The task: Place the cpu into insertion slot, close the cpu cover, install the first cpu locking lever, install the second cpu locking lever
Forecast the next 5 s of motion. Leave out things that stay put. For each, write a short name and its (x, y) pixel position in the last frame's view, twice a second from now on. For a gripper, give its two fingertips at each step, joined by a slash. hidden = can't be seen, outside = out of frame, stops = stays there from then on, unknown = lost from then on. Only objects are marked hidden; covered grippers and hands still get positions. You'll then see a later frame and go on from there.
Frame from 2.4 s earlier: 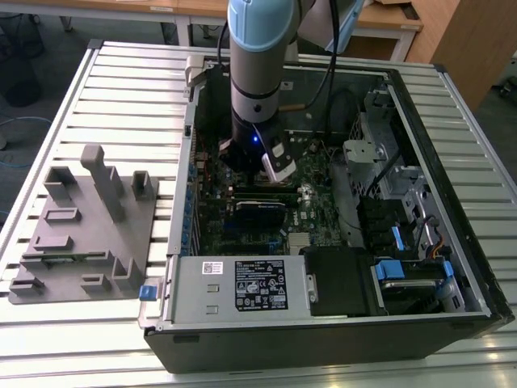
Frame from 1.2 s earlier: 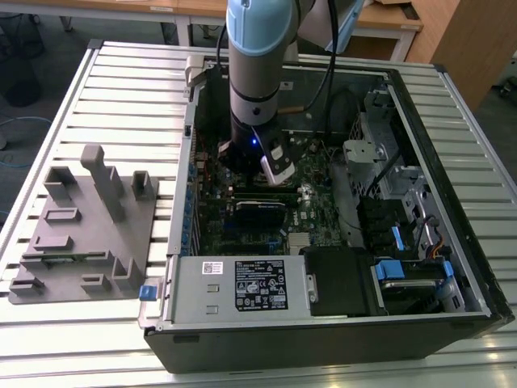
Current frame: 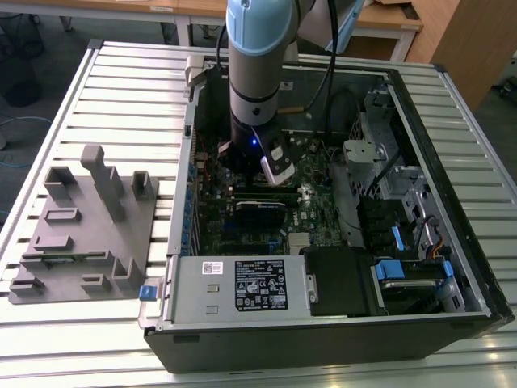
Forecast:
black robot gripper: (247, 188)/(251, 188) (247, 186)/(251, 186) (248, 183)/(252, 183) (248, 180)/(252, 180) (248, 177)/(252, 177) (251, 176)/(255, 176) (253, 174)/(257, 174) (257, 173)/(262, 173) (262, 171)/(266, 171) (265, 170)/(269, 170) (267, 168)/(271, 168)

